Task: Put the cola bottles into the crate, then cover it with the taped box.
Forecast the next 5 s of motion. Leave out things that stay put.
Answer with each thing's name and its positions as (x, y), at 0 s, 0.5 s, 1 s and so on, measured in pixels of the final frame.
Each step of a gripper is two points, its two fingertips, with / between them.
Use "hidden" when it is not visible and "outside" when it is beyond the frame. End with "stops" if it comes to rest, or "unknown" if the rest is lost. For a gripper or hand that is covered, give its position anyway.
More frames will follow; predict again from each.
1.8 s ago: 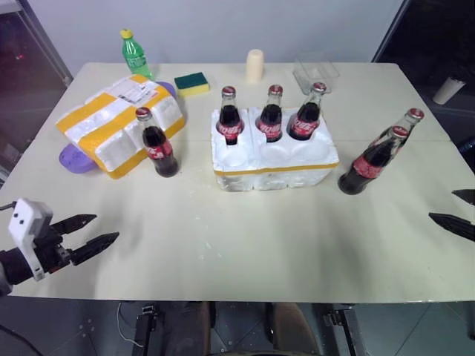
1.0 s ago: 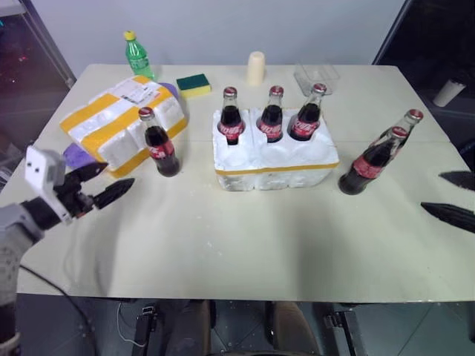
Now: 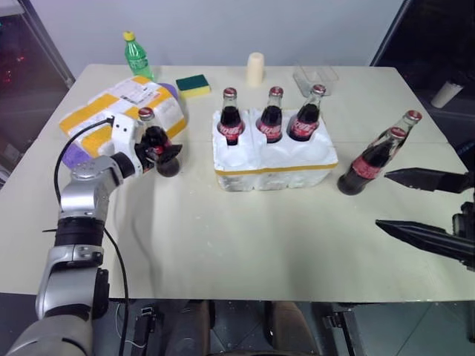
glass cola bottle: (159, 146) (172, 142) (216, 115) (235, 131) (236, 140) (235, 143) stops
glass cola bottle: (370, 163) (376, 166) (377, 166) (377, 166) (374, 165) (371, 164) (369, 163) (383, 136) (316, 121) (283, 135) (278, 140)
left gripper: (161, 134)/(183, 145) (181, 136)/(198, 155) (227, 112)/(241, 129) (245, 130)/(257, 146) (239, 142)/(250, 166) (230, 151)/(239, 184) (226, 158)/(235, 198) (224, 160)/(232, 199) (213, 147)/(226, 183) (210, 142)/(225, 177) (215, 141)/(230, 176)
right gripper: (384, 175)/(375, 222) (386, 175)/(375, 219) (385, 182)/(372, 221) (383, 180)/(366, 216) (385, 174)/(362, 200) (387, 169)/(358, 181) (378, 161)/(347, 168) (379, 134)/(349, 142) (317, 120)/(290, 132) (285, 133)/(265, 148) (324, 138)/(301, 150)

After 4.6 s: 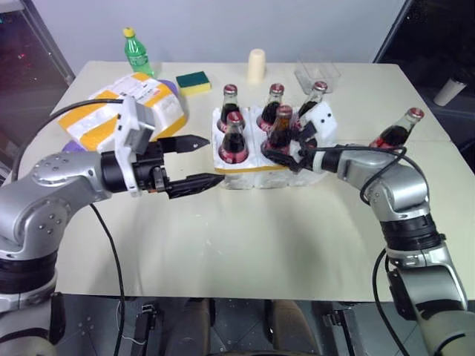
glass cola bottle: (386, 145) (386, 145) (386, 145) (388, 143) (393, 118) (382, 87) (355, 109) (327, 131) (316, 139) stops
left gripper: (210, 142)/(226, 177) (216, 141)/(231, 176) (222, 140)/(236, 176) (224, 140)/(238, 175) (221, 138)/(236, 174) (217, 137)/(231, 173) (210, 138)/(225, 172) (203, 138)/(219, 172) (158, 139)/(176, 171) (90, 147)/(109, 177) (78, 142)/(97, 168)
right gripper: (281, 136)/(263, 152) (334, 139)/(311, 150) (388, 141)/(359, 148) (402, 138)/(373, 144) (398, 114)/(371, 121) (388, 84)/(360, 93) (369, 102)/(341, 114) (350, 120)/(322, 135) (361, 116)/(337, 141) (359, 122)/(346, 160) (364, 119)/(352, 162)

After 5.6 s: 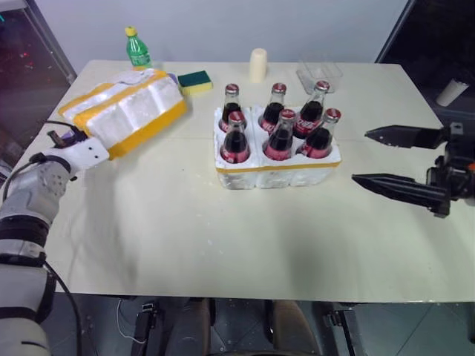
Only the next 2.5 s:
white foam box with yellow tape: (124, 113) (215, 13) (278, 51) (286, 80) (281, 108) (279, 114)
left gripper: (86, 133)/(95, 144) (137, 39)/(141, 50) (185, 66)/(187, 77) (194, 82)/(195, 101) (193, 87)/(195, 128) (150, 131)/(162, 167)
right gripper: (364, 134)/(351, 177) (366, 136)/(350, 175) (369, 132)/(351, 168) (369, 132)/(348, 165) (368, 131)/(346, 164) (380, 141)/(360, 171)

